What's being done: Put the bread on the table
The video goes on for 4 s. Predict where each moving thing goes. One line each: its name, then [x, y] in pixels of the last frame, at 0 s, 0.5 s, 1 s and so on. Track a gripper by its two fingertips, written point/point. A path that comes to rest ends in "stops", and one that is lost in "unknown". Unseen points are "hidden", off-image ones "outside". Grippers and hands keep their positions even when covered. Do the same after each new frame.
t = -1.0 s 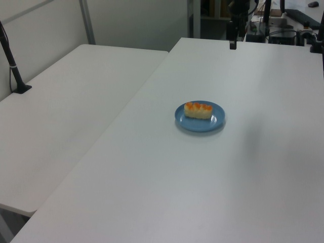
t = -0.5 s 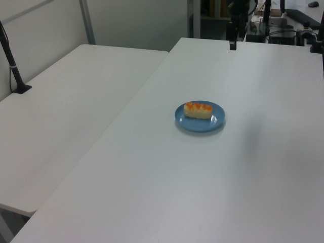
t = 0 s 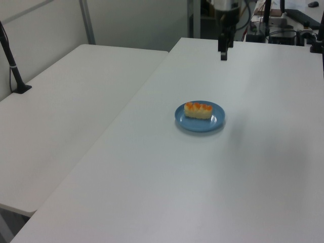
bread loaf with orange top: [198, 110] [198, 110] [198, 110] [198, 111] [202, 105] [230, 104] [252, 117] [256, 124] [256, 123]
gripper: [230, 49]/[225, 61] [210, 83]/[205, 94] [204, 102]/[198, 115] [202, 107]/[197, 117] [199, 104]/[196, 110] [231, 101]/[229, 107] [257, 115]/[257, 123] [256, 110]/[256, 125] [248, 71]/[246, 85]

